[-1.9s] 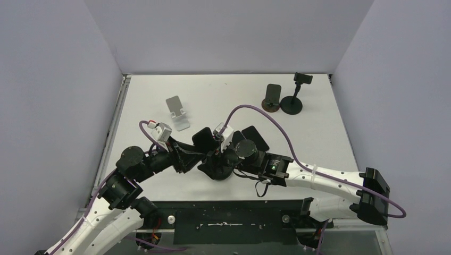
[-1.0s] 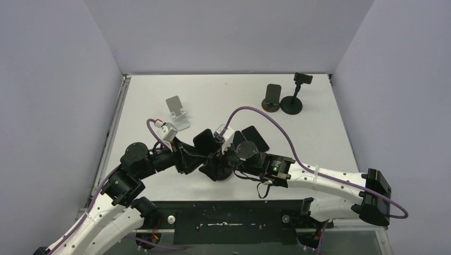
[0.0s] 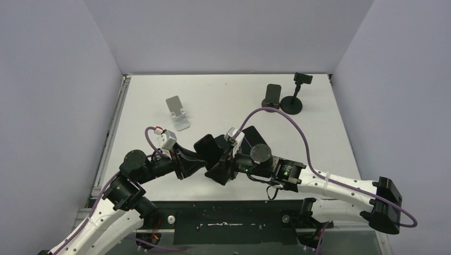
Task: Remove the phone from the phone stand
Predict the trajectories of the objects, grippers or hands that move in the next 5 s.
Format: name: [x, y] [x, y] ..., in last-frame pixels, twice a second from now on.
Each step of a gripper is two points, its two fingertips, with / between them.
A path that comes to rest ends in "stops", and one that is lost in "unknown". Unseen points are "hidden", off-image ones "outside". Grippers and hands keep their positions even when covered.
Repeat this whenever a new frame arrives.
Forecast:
robot's right gripper: [207, 171]/[215, 160] [207, 169]/[215, 158] [199, 163]/[216, 147] [199, 166]/[216, 152] [201, 166]/[216, 154] [203, 168]/[218, 155] [205, 170]/[219, 156] [207, 173]/[218, 160] [211, 171]/[219, 161] [209, 170]/[226, 152] [202, 150]/[224, 136]

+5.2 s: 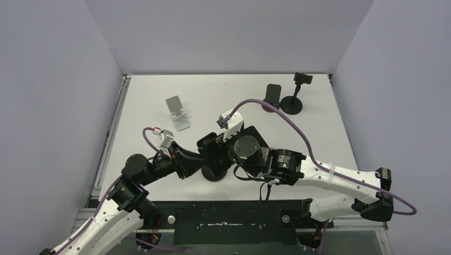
black phone: [212, 149] [213, 149] [213, 150] [215, 151] [217, 151] [219, 151] [221, 151] [224, 144] [217, 138] [213, 132] [208, 135]
robot's left gripper: [206, 157]/[208, 160] [207, 157]/[208, 160] [207, 157]/[208, 160] [206, 156]/[208, 159] [208, 158]/[209, 160] [208, 158]/[209, 162] [203, 154]/[209, 163] [198, 135]/[206, 158] [208, 132]/[215, 149] [213, 132]/[215, 136] [210, 133]/[211, 135]
robot's right gripper: [199, 149]/[221, 134] [196, 150]/[219, 135] [199, 148]/[216, 137] [203, 150]/[219, 140] [206, 152]/[220, 142] [207, 155]/[221, 144] [209, 155]/[221, 143] [211, 140]/[224, 129] [202, 137]/[217, 126] [201, 128]/[218, 119] [199, 134]/[219, 119]

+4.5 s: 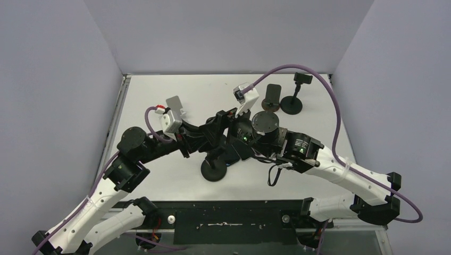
black phone: [213, 132] [207, 135] [202, 139] [197, 143] [198, 145] [198, 140] [239, 111] [271, 114] [271, 127] stops
robot's left gripper: [213, 132]/[214, 134] [210, 133]/[211, 135] [203, 136]/[203, 138] [199, 140]/[199, 143] [200, 143]/[199, 145] [200, 138]/[200, 143] [172, 119]/[185, 137] [161, 127]/[181, 131] [174, 133]/[193, 136] [175, 134]/[193, 141] [177, 135]/[195, 140]
robot's right gripper: [201, 127]/[218, 119] [201, 135]/[220, 119] [215, 163]/[218, 141] [215, 168]/[214, 144] [209, 161]/[211, 143] [203, 155]/[203, 153] [240, 100]/[242, 99] [272, 134]/[274, 134] [274, 137]/[275, 137] [272, 135]/[275, 135] [275, 136]/[284, 136]

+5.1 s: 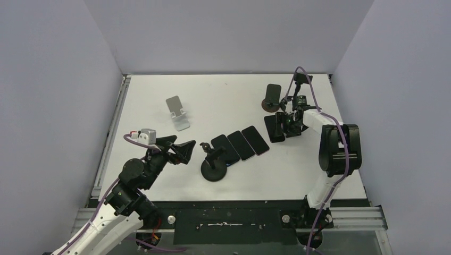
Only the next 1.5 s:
robot's left gripper: [176, 135]/[195, 140] [167, 135]/[187, 131] [154, 146]/[173, 134] [148, 117]/[174, 111]
robot's right gripper: [276, 136]/[287, 137] [287, 117]/[306, 121] [290, 100]/[311, 109] [286, 92]/[306, 101]

